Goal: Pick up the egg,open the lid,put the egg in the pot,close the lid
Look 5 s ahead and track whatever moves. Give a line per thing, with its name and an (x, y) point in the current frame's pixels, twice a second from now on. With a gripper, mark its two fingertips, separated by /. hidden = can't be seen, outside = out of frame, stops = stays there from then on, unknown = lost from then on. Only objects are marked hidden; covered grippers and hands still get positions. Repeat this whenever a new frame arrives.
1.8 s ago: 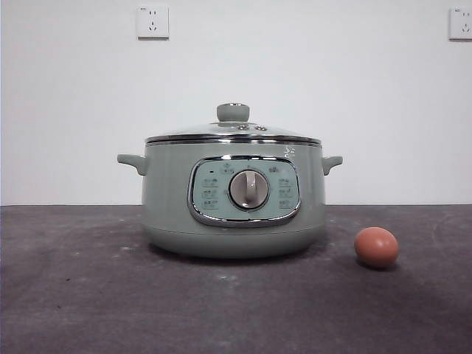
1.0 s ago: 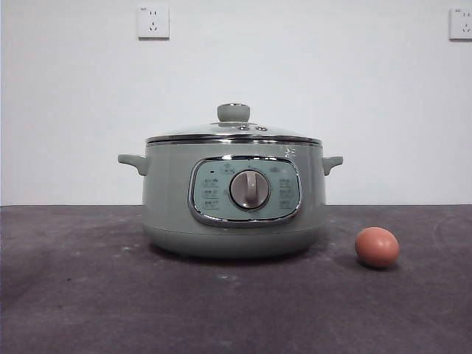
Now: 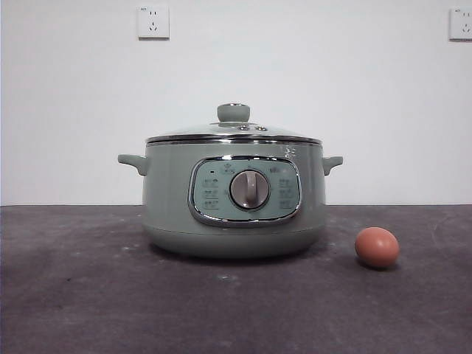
brown egg: (377, 247) (377, 247) (377, 247) (379, 244) (394, 178) (449, 16) (455, 9) (458, 5) (457, 4) (439, 3) (326, 49)
glass pot lid with knob: (234, 128) (234, 128) (234, 128) (234, 128) (234, 128) (234, 128) (234, 128) (234, 128) (234, 128) (216, 67) hidden
left gripper: outside outside outside outside outside (107, 6)/(158, 1) (183, 83)/(231, 71) (212, 119)/(260, 108) (218, 122)/(254, 116) (197, 53)/(231, 47) outside
right gripper: outside (367, 164)/(440, 185) (342, 237)/(412, 243) (359, 249)/(400, 250) (373, 183)/(414, 179) (428, 15)/(471, 15) (440, 4)/(471, 4) (444, 0)/(471, 0) (443, 0)/(471, 0) (422, 0)/(460, 5) (309, 47)/(344, 55)

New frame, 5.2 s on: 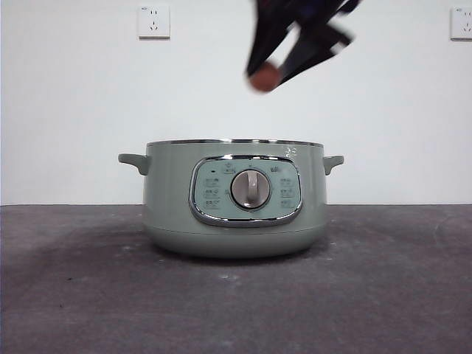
glass pot lid with knob: hidden hidden hidden (170, 1) (212, 80) (226, 117) (236, 121) (240, 126) (230, 127) (232, 128) (235, 128)
left gripper: outside outside outside outside (195, 58)/(230, 54) (211, 101)/(244, 97) (222, 107)/(252, 102) (226, 116)/(256, 112) (218, 117)/(248, 114) (220, 119)/(250, 116) (221, 119)/(251, 116)
right gripper: (249, 75)/(279, 84) (225, 191)/(257, 195) (217, 192)/(264, 197) outside outside outside outside outside outside outside outside

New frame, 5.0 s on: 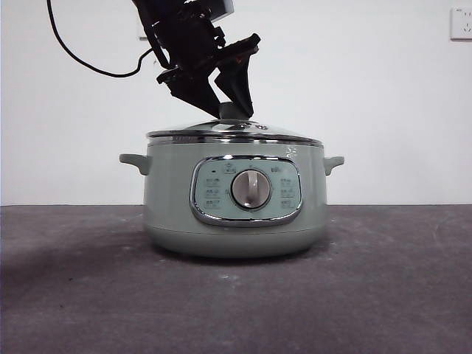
left gripper: (221, 119)/(251, 116) (220, 120)/(256, 116) (212, 102)/(260, 92) (201, 70)/(250, 52) outside outside outside outside outside outside outside

